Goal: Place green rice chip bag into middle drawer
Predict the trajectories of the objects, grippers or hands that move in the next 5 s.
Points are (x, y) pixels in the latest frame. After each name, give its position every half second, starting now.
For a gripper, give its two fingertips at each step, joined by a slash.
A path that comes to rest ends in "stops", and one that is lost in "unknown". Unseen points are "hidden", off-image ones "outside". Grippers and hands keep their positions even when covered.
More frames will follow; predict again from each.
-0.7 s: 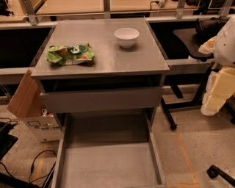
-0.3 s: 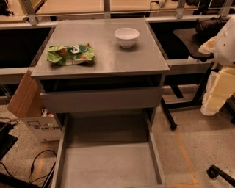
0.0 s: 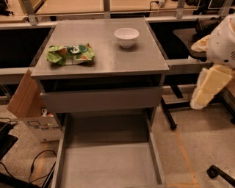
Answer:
green rice chip bag: (70, 55) (70, 55) (70, 55) (70, 55) (70, 55) (70, 55) (70, 55) (70, 55) (70, 55) (66, 59) (63, 59)
robot gripper: (195, 106)/(192, 48) (164, 84)/(166, 36) (145, 71)/(151, 28) (132, 66)/(139, 26) (118, 66)/(125, 29) (102, 63)/(111, 30) (86, 60)/(97, 31) (72, 59)/(84, 33) (64, 62)/(75, 39) (60, 59)/(65, 51) (59, 58)/(62, 52)

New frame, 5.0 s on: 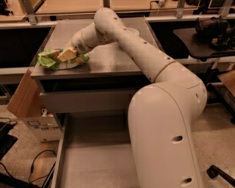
green rice chip bag: (63, 59) (65, 51) (71, 47) (98, 61) (115, 90) (121, 127) (115, 156) (111, 173) (112, 172) (113, 172) (115, 176)
robot gripper: (59, 58)/(62, 52) (61, 48)/(65, 41) (67, 43)/(71, 35) (94, 56)/(98, 48) (112, 86)/(116, 78) (119, 124)/(123, 116) (113, 153)/(117, 144) (109, 169)/(114, 161) (109, 168)/(114, 160) (108, 171)/(117, 157) (104, 182)/(125, 151)

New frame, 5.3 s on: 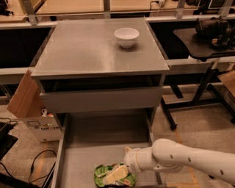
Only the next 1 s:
robot gripper: (104, 181)/(126, 149) (109, 174)/(126, 136) (119, 161)/(132, 117)

